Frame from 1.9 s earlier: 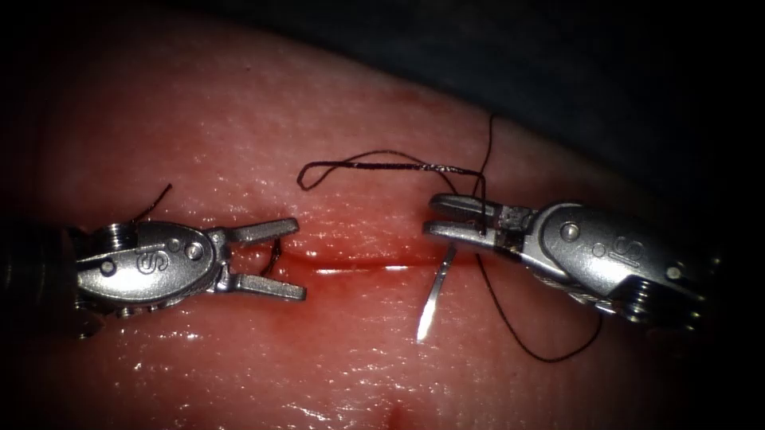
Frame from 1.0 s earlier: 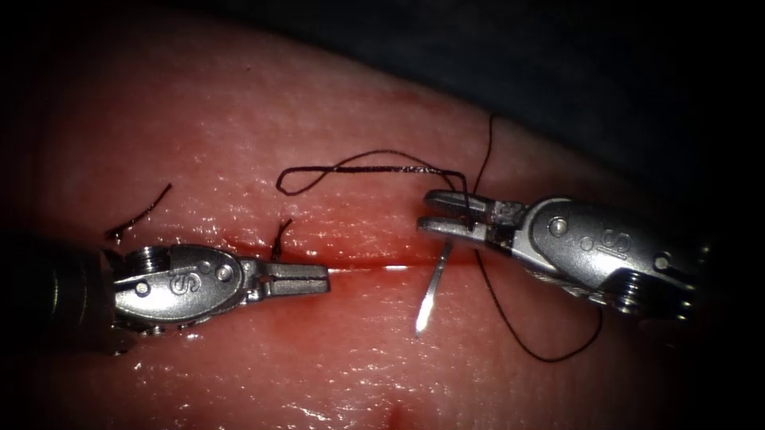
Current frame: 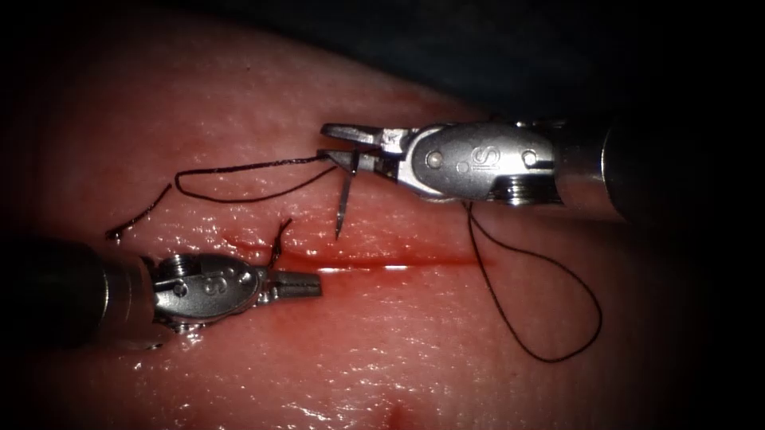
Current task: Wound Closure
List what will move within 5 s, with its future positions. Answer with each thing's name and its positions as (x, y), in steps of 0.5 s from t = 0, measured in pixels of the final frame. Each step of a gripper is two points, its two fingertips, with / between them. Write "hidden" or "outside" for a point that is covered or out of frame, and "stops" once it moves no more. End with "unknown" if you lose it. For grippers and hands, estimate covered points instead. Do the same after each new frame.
curved suture needle: (347, 191) (350, 186) (344, 190) (336, 207) (328, 224) (330, 254) (348, 283) (330, 273) (293, 260) (298, 260) (302, 259)
black suture thread: (400, 216) (397, 222) (394, 229) (390, 233) (385, 238) (386, 242) (392, 234) (379, 224) (359, 230) (362, 231) (365, 232)
left gripper: (319, 281)/(320, 291) (323, 299)/(324, 309) (318, 312)/(322, 330) (313, 309)/(318, 336) (309, 305)/(314, 342) (302, 302)/(308, 345) (296, 297)/(302, 343) stops
right gripper: (323, 129)/(318, 154) (319, 136)/(317, 160) (313, 143)/(311, 167) (305, 161)/(303, 184) (298, 179)/(296, 200) (303, 212)/(300, 232) (320, 243)/(313, 263) (306, 232)/(298, 252) (282, 220)/(275, 239) (290, 220)/(283, 239) (299, 220)/(290, 239)

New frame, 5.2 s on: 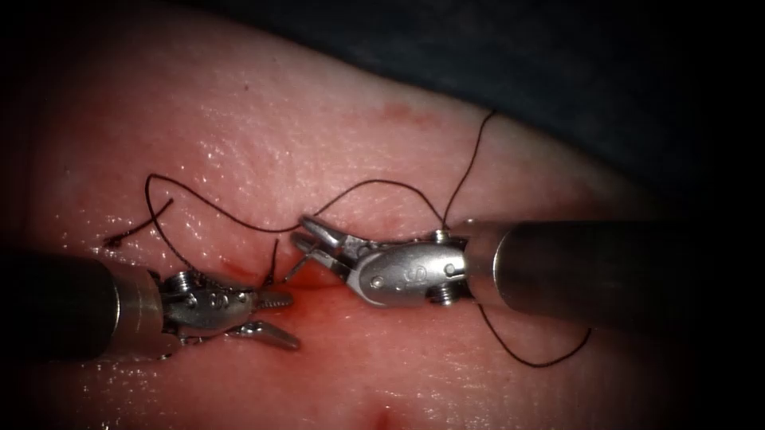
curved suture needle: (304, 259) (304, 265) (314, 294) (330, 291) (328, 281) (325, 271) (322, 264) (314, 262) (305, 260) (302, 262) (295, 269)
black suture thread: (366, 233) (361, 239) (362, 257) (374, 256) (373, 250) (372, 244) (371, 240) (368, 239) (364, 239) stops
right gripper: (302, 220)/(293, 239) (295, 221)/(287, 240) (293, 235)/(283, 252) (301, 228)/(289, 256) (307, 219)/(290, 259) (312, 209)/(291, 263) (313, 205)/(291, 264) (304, 209)/(287, 250) (295, 213)/(284, 236) (292, 218)/(282, 237) (284, 228)/(275, 247)

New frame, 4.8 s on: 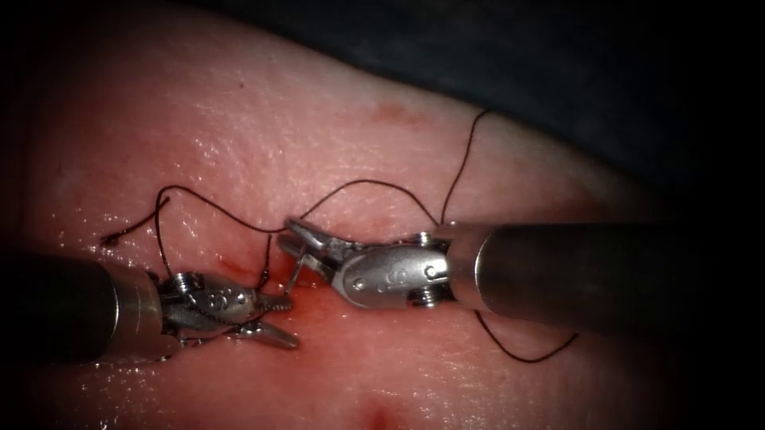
curved suture needle: (299, 265) (289, 274) (290, 272) (307, 263) (314, 252) (313, 224) (306, 212) (312, 214) (307, 227) (301, 251) (304, 253)
black suture thread: (360, 240) (356, 241) (356, 242) (365, 237) (368, 231) (368, 223) (363, 200) (361, 183) (356, 187) (357, 207) (357, 204)
left gripper: (293, 303)/(298, 344) (290, 301)/(295, 343) (288, 301)/(294, 344) (296, 305)/(301, 344) (304, 314)/(306, 326) (306, 313)/(307, 325) (302, 316)/(304, 328) (298, 317)/(302, 331) stops
right gripper: (288, 222)/(279, 241) (277, 236)/(269, 254) (277, 236)/(270, 254) (293, 225)/(286, 244) (299, 209)/(293, 229) (297, 191)/(292, 212) (295, 184)/(290, 199) (294, 188)/(289, 201) (286, 211)/(282, 222) (283, 213)/(277, 248) (295, 180)/(290, 230)

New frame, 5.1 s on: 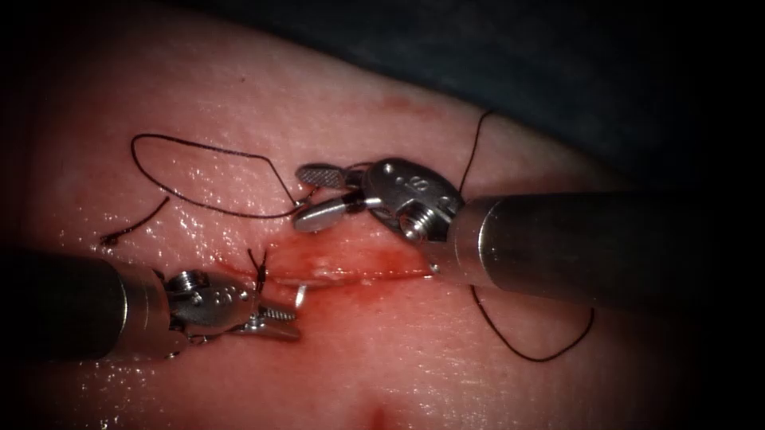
curved suture needle: (305, 253) (306, 253) (306, 245) (298, 257) (301, 272) (307, 269) (306, 257) (304, 271) (303, 286) stops
left gripper: (295, 315)/(299, 336) (296, 317)/(300, 336) (295, 318)/(299, 337) (292, 319)/(296, 340) (294, 317)/(298, 338) (295, 317)/(299, 337) (292, 318)/(296, 339) (292, 317)/(296, 339) (293, 317)/(296, 338) (292, 316)/(295, 338) (289, 301)/(289, 345)
right gripper: (298, 173)/(293, 226) (298, 164)/(285, 220) (283, 182)/(279, 198) (276, 220)/(271, 234) (275, 221)/(264, 263) (293, 178)/(276, 234) (280, 190)/(275, 204) (280, 207)/(271, 231) (280, 224)/(266, 259) (324, 192)/(314, 244) (352, 180)/(344, 239)

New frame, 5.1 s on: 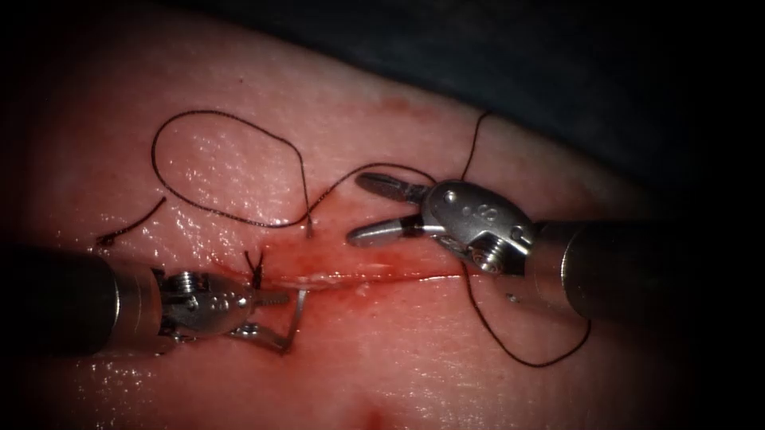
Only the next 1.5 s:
curved suture needle: (304, 284) (308, 278) (312, 272) (316, 265)
left gripper: (288, 297)/(288, 346) (307, 299)/(307, 340) (326, 301)/(326, 334) (344, 303)/(344, 327)

